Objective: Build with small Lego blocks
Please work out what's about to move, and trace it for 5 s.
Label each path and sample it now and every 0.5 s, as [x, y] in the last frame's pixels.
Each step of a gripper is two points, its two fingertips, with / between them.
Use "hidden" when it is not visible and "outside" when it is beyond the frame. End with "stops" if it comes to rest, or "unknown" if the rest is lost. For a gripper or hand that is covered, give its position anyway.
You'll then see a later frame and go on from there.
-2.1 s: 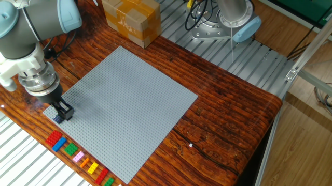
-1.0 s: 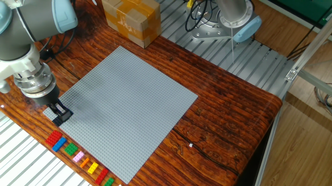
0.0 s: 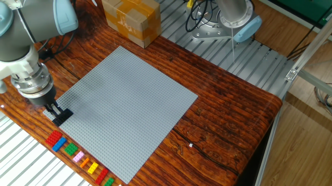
gripper: [59, 118]/[57, 116] [57, 118]/[56, 117] [56, 119]/[56, 119] [56, 121]/[56, 120] [56, 122]/[55, 122] [54, 116]/[54, 116] [48, 114]/[48, 114] [52, 110]/[48, 105] [55, 108]/[53, 107] [51, 109]/[51, 109] [49, 111]/[49, 110]

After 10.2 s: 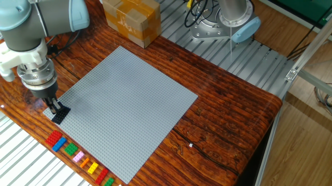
gripper: [55, 113]/[55, 112] [55, 112]/[55, 112] [55, 111]/[55, 111] [57, 112]/[56, 111] [57, 112]/[57, 111] [58, 112]/[58, 111] [58, 111]/[58, 111] [55, 110]/[55, 110] [52, 114]/[52, 114] [48, 121]/[48, 121] [43, 128]/[43, 128]

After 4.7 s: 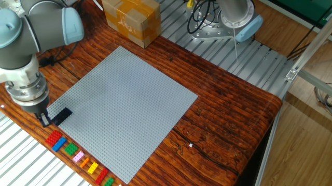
gripper: [46, 124]/[45, 123] [43, 129]/[43, 129] [46, 131]/[46, 131] [50, 131]/[50, 131] [52, 129]/[52, 129] [54, 128]/[54, 128] [54, 126]/[54, 126] [51, 125]/[50, 125] [48, 125]/[48, 125] stops

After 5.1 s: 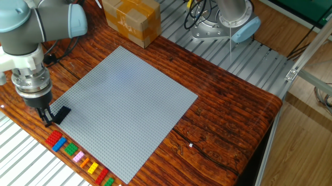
black Lego plate: [62, 115] [62, 115] [61, 115] [58, 113] [54, 112] stops
gripper: [48, 126]/[48, 126] [48, 126]/[48, 126] [50, 125]/[50, 125] [52, 124]/[52, 123] [49, 121]/[49, 121] [43, 116]/[43, 116] [42, 109]/[42, 108] [40, 105]/[40, 105] [39, 107]/[39, 107] [39, 109]/[39, 109] [40, 110]/[40, 110]

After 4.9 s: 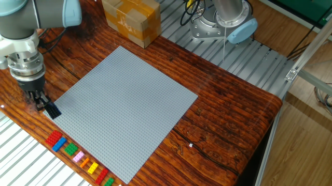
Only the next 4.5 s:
black Lego plate: [52, 111] [52, 111] [53, 111] [56, 110] [60, 110] stops
gripper: [40, 110]/[40, 110] [39, 110]/[39, 109] [41, 110]/[40, 110] [46, 109]/[46, 109] [51, 107]/[51, 107] [53, 105]/[52, 104] [55, 105]/[55, 104] [59, 107]/[56, 104] [61, 108]/[53, 101] [61, 113]/[52, 107]

